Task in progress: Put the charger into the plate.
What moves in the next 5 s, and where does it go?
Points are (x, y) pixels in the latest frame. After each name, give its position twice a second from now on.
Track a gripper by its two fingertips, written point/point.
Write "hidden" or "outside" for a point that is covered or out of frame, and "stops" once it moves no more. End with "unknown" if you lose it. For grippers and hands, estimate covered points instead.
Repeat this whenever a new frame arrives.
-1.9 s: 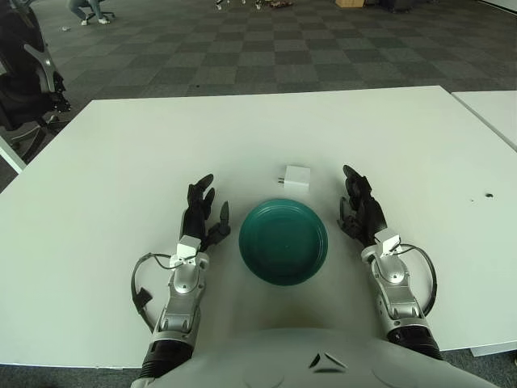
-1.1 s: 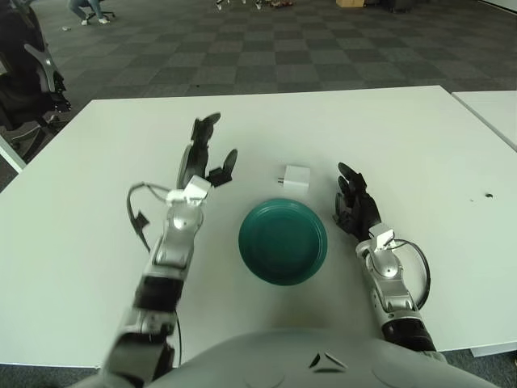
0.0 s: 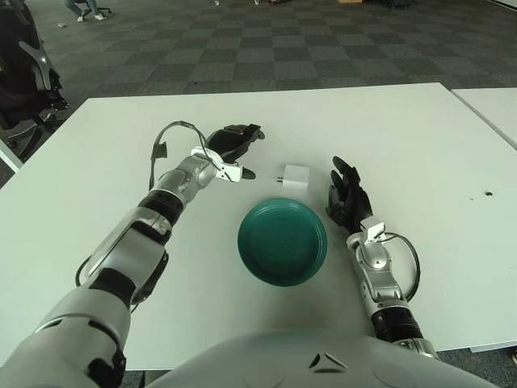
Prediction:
left gripper: (254, 176)/(263, 137) (265, 178)/(274, 141) (279, 179)/(287, 146) (285, 176)/(293, 146) (289, 177)/(296, 148) (292, 182)/(298, 154) (294, 188)/(300, 161) (296, 194)/(302, 167) stops
right gripper: (331, 186)/(334, 157) (330, 184)/(333, 155) (326, 182)/(329, 153) (323, 179)/(327, 151) (320, 178)/(323, 150) (320, 177)/(325, 149) (322, 176)/(329, 149) (324, 175)/(332, 149) (326, 188)/(336, 158) (337, 205)/(350, 171) (345, 211)/(358, 177)

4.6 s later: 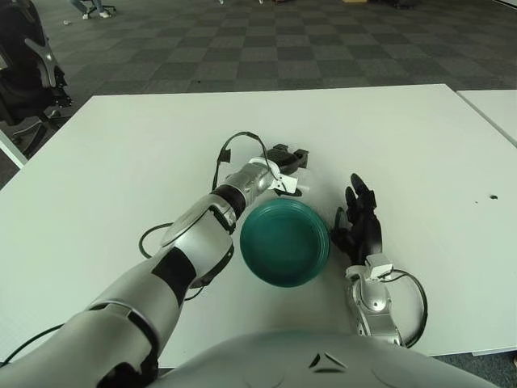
white charger: (299, 179) (297, 178) (295, 176) (294, 169) (296, 153) (294, 171) (292, 197) (286, 209) (280, 221) (277, 231) (279, 236)
left gripper: (301, 194)/(305, 167) (296, 192)/(303, 166) (291, 190)/(302, 165) (289, 184)/(302, 158) (292, 170)/(307, 140) (286, 187)/(309, 159) (278, 213)/(310, 187) (271, 223)/(306, 201) (264, 234)/(302, 215) (260, 242)/(300, 226) (261, 246)/(302, 232)
right gripper: (340, 208)/(353, 174) (346, 212)/(359, 178) (351, 216)/(365, 182) stops

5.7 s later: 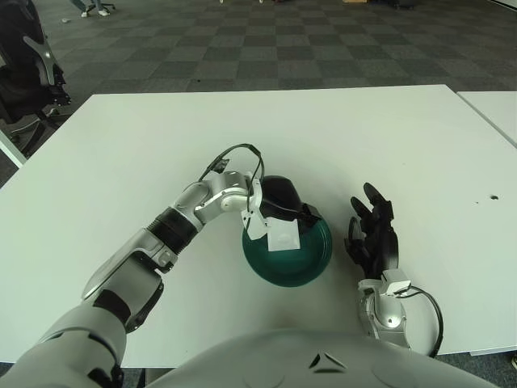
white charger: (283, 234) (291, 237) (295, 238) stops
left gripper: (264, 241)/(308, 231) (268, 241)/(313, 231) (274, 240)/(323, 220) (284, 236)/(337, 203) (291, 224)/(339, 174) (292, 175)/(300, 97) (222, 164)/(224, 119) (217, 184)/(210, 146) (219, 199)/(203, 159) (220, 206)/(206, 169) (221, 210)/(208, 175)
right gripper: (353, 217)/(366, 183) (350, 217)/(362, 182) (348, 217)/(360, 181) (346, 217)/(358, 180) (345, 217)/(357, 179) (345, 215)/(356, 179) (347, 215)/(357, 181) (349, 214)/(358, 180) (351, 212)/(361, 179) stops

